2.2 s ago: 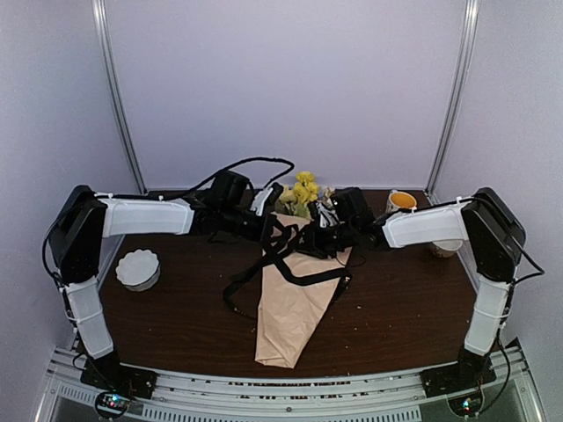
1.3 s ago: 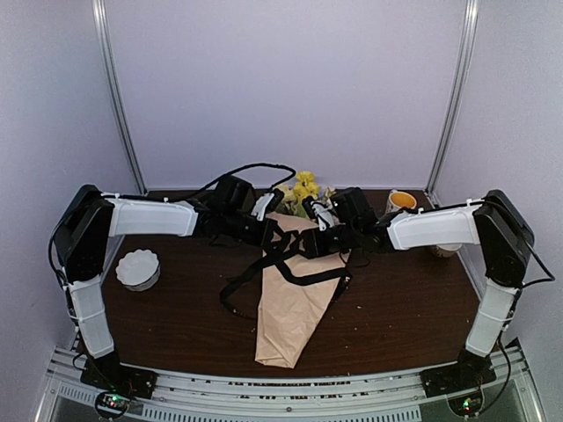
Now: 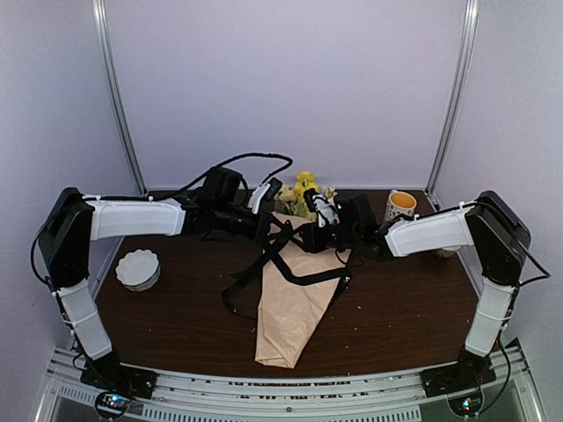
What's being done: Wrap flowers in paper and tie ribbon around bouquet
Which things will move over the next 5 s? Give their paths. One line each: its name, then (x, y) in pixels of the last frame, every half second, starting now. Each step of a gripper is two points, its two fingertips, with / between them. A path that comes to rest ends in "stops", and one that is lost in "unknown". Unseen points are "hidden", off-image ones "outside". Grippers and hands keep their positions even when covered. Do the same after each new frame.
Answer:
black ribbon: (281, 270) (281, 270) (286, 266) (286, 266) (285, 266) (288, 262) (293, 257) (290, 265) (280, 268) (278, 276) (278, 277)
robot's left gripper: (288, 233)/(289, 233) (289, 233)/(289, 233) (265, 230)/(279, 238) (244, 241)/(257, 240) (255, 244)/(266, 243) (262, 242)/(265, 241) (257, 243)/(257, 243) (255, 222)/(255, 222) (251, 210)/(251, 210) (200, 239)/(216, 242) (270, 247)/(278, 274)
robot's right gripper: (289, 236)/(299, 233) (283, 231)/(284, 230) (303, 211)/(303, 211) (308, 219)/(308, 219) (309, 220)/(309, 220) (310, 221)/(310, 221) (314, 197)/(314, 197) (315, 212)/(315, 212) (302, 263)/(302, 263) (300, 266)/(300, 266) (298, 262)/(298, 262)

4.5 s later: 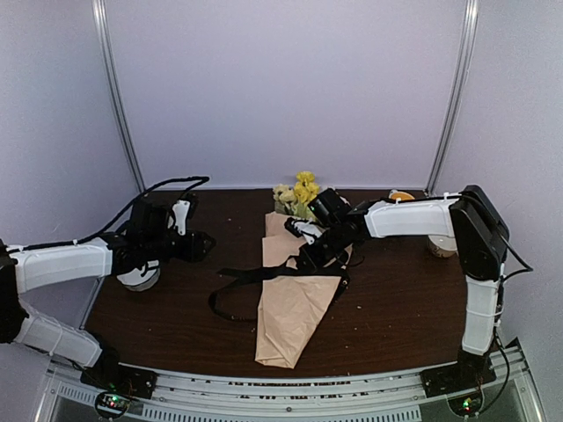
robot's left gripper: (200, 238)/(216, 242) (272, 250)/(279, 277) (280, 263)/(282, 282) (278, 268)/(278, 269) (282, 248)/(282, 249) (280, 251)/(280, 251) (277, 251)/(277, 252) (273, 257)/(273, 258) stops
robot's right gripper: (299, 266)/(299, 266) (298, 261)/(298, 261) (299, 262)/(299, 262) (299, 260)/(299, 260) (294, 259)/(296, 259) (295, 297)/(296, 296) (310, 307)/(313, 305) (316, 280)/(322, 277) (297, 288)/(304, 284) (296, 291)/(302, 287) (300, 293)/(300, 292)

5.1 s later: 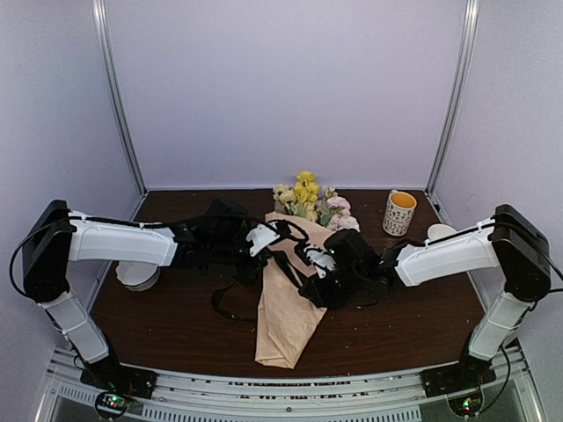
black ribbon: (277, 282) (278, 281) (277, 281) (276, 280) (276, 281) (276, 282) (276, 282) (276, 285) (276, 293) stops
robot's left gripper: (270, 254)/(270, 255) (265, 261)/(266, 261) (266, 264)/(266, 265) (266, 267)/(266, 267) (265, 266)/(265, 267) (264, 266)/(265, 267) (264, 266)/(265, 267) (264, 267)/(264, 267) (264, 304)/(267, 320) (262, 298)/(263, 319) (250, 282)/(252, 289)
robot's right gripper: (300, 292)/(300, 292) (311, 277)/(311, 277) (310, 265)/(311, 265) (310, 270)/(316, 268) (307, 264)/(313, 262) (304, 283)/(311, 279) (305, 286)/(316, 280) (305, 294)/(306, 294) stops

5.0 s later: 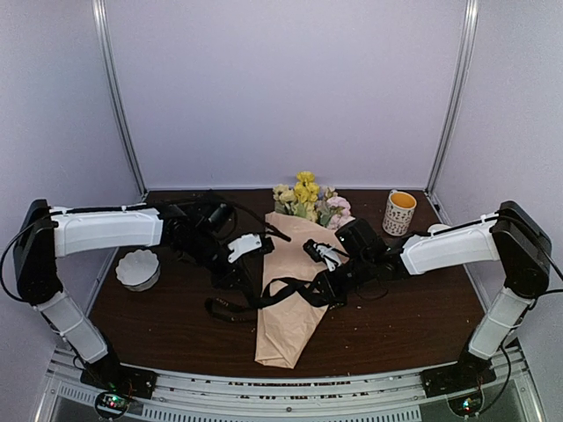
black ribbon: (275, 295) (275, 295) (276, 295) (278, 295) (281, 295) (293, 297) (295, 299) (295, 299) (293, 293) (294, 285) (293, 279)
robot's left gripper: (250, 281)/(252, 289) (248, 302)/(248, 320) (252, 293)/(252, 309) (257, 304)/(257, 308) (239, 277)/(239, 278) (229, 270)/(229, 270) (230, 269)/(230, 269) (230, 269)/(230, 270) (229, 266)/(229, 266) (232, 254)/(233, 254) (258, 246)/(259, 246)
robot's right gripper: (307, 294)/(307, 294) (307, 294)/(307, 294) (308, 296)/(308, 296) (307, 296)/(307, 296) (334, 312)/(334, 312) (360, 333)/(369, 331) (337, 320)/(352, 311) (336, 345)/(349, 336) (374, 322)/(374, 322) (384, 261)/(385, 261) (331, 245)/(331, 245)

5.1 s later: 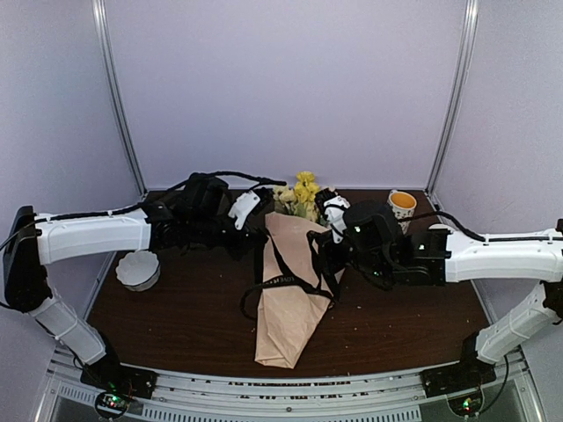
flower bouquet in peach paper: (302, 266) (303, 262) (307, 243) (311, 239) (312, 242) (313, 248) stops
black ribbon: (293, 278) (291, 276) (306, 269) (312, 273) (315, 279) (322, 290) (317, 284) (315, 285) stops
robot's left gripper: (266, 240)/(266, 240) (269, 236)/(270, 236) (170, 254)/(170, 254) (164, 252)/(165, 252) (160, 251)/(160, 251) (201, 228)/(202, 228) (253, 205)/(254, 205) (266, 213)/(267, 214) (264, 213)/(265, 213) (267, 210)/(267, 211) (258, 201)/(259, 201)
robot's right gripper: (318, 238)/(318, 238) (306, 229)/(306, 229) (480, 261)/(480, 261) (486, 292)/(486, 292) (490, 291)/(490, 291) (463, 266)/(463, 266) (395, 249)/(395, 249) (349, 290)/(378, 274) (272, 270)/(292, 251) (274, 267)/(283, 261) (278, 269)/(278, 269)

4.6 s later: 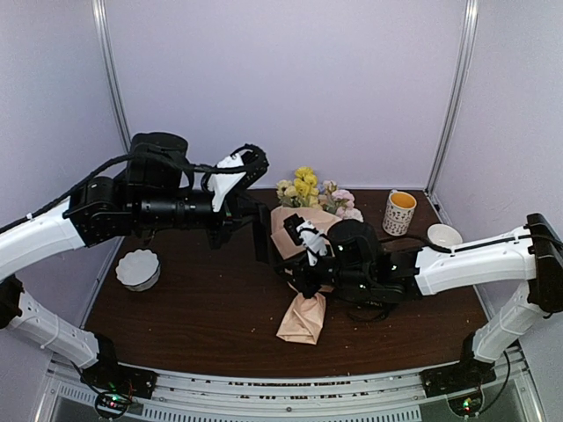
black ribbon: (316, 287) (315, 291) (314, 294) (314, 296) (316, 296) (319, 296) (319, 296) (325, 297) (325, 299) (324, 297) (312, 281)
robot's left gripper: (268, 210)/(268, 211) (253, 209)/(253, 209) (235, 274)/(252, 294) (277, 271)/(280, 295) (283, 272)/(285, 304) (297, 280)/(299, 295) (299, 290)/(299, 290) stops
robot's right gripper: (276, 269)/(283, 264) (276, 280)/(276, 280) (279, 299)/(279, 299) (288, 294)/(288, 294) (289, 290)/(289, 289) (290, 287)/(290, 287) (290, 286)/(294, 283) (363, 266)/(379, 265) (377, 304)/(396, 306) (387, 307)/(387, 307) (348, 240)/(349, 240)

